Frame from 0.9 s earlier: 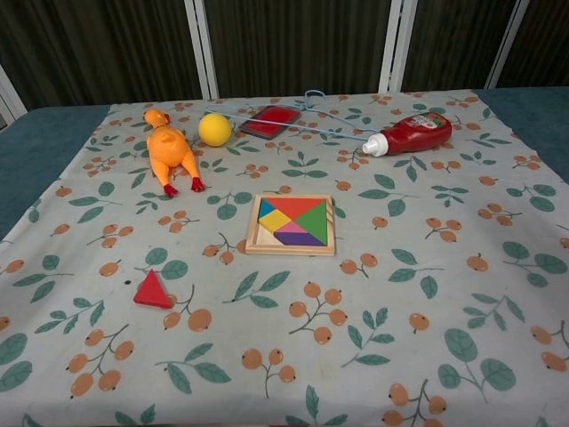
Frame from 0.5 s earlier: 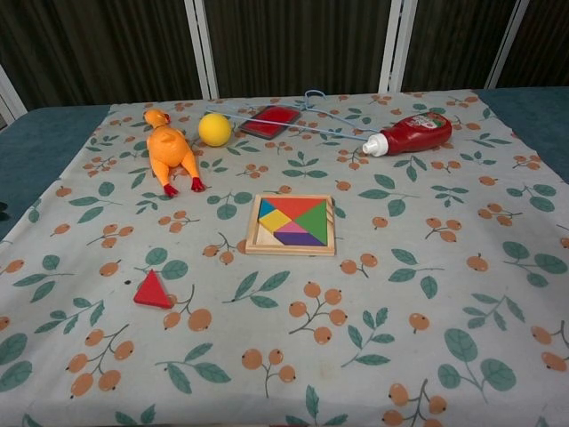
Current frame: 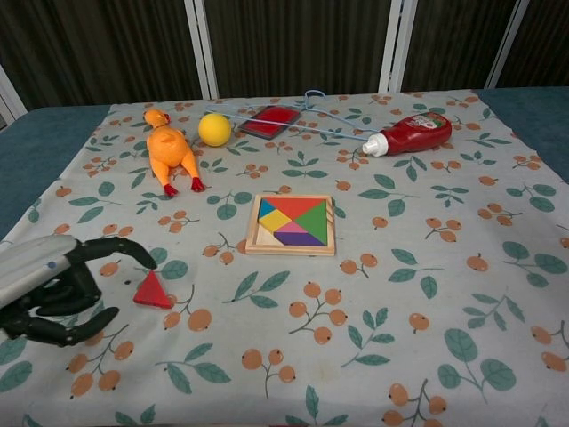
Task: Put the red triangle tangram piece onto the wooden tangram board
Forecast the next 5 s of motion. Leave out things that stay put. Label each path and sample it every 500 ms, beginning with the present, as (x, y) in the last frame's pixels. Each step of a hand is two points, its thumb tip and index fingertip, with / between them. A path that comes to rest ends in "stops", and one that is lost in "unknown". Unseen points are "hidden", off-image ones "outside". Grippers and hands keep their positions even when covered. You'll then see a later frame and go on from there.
red triangle tangram piece: (153, 293) (153, 293) (153, 293) (153, 290) (160, 277) (188, 249) (233, 237) (254, 232) (265, 236) (270, 237) (270, 238)
five-fingered robot hand: (117, 310)/(155, 267) (165, 306)/(194, 272) (156, 307)/(183, 280) (155, 304)/(173, 288) (164, 289)/(176, 278) (194, 259)/(204, 248) (241, 245)/(248, 234) (264, 238)/(268, 228) (275, 242)/(279, 232) (281, 244)/(285, 233) (280, 245)/(285, 235)

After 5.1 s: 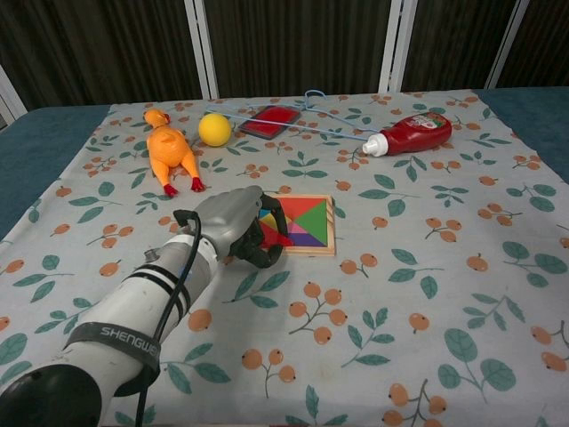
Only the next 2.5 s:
five-fingered robot hand: (279, 246)/(284, 236) (278, 246)/(285, 236) (276, 244)/(285, 229) (270, 245)/(278, 234) (262, 252)/(271, 240) (251, 244)/(265, 221)

